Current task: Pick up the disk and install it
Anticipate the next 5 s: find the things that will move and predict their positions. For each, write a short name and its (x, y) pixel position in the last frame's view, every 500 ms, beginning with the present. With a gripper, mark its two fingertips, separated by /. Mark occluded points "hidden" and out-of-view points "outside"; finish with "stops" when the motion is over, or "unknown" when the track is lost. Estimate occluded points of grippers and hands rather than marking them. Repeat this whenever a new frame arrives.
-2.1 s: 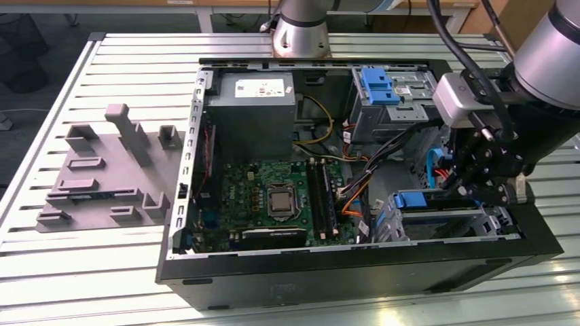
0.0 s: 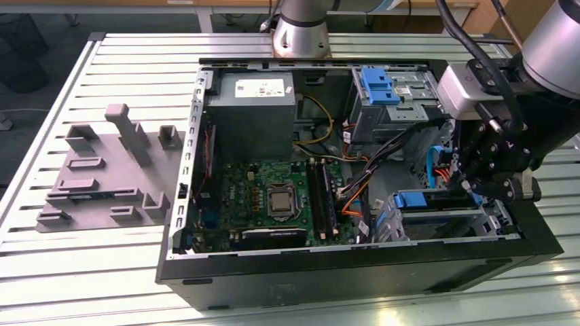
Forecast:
black robot gripper: (448, 187)/(453, 191) (448, 187)/(454, 191) (449, 187)/(454, 191) (448, 187)/(454, 190) (447, 187)/(452, 190) (446, 184)/(451, 188) (446, 180)/(452, 184) (446, 176)/(452, 180) (447, 173)/(452, 176) (447, 168)/(452, 172) (447, 163)/(452, 166)

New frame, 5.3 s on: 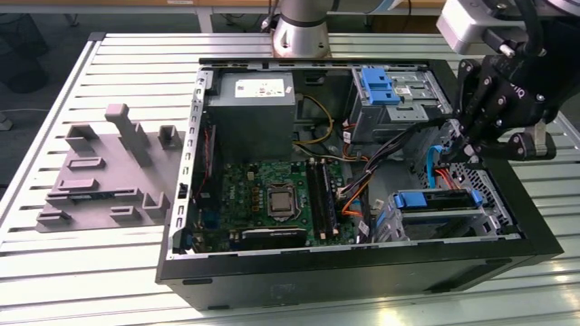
black robot gripper: (447, 159)/(452, 163) (445, 159)/(450, 163) (443, 159)/(448, 163) (441, 159)/(446, 162) (439, 158)/(444, 162) (437, 161)/(443, 165) (436, 164)/(442, 167) (435, 165)/(441, 169) (434, 167)/(440, 171) (434, 170)/(439, 174) (433, 174)/(439, 178)

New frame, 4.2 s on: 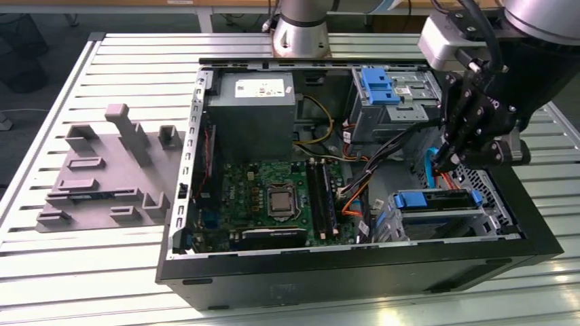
black robot gripper: (434, 168)/(440, 171) (434, 172)/(439, 175) (433, 176)/(439, 179) (433, 178)/(439, 181) (433, 180)/(439, 184) (433, 185)/(439, 188) (432, 187)/(438, 191) stops

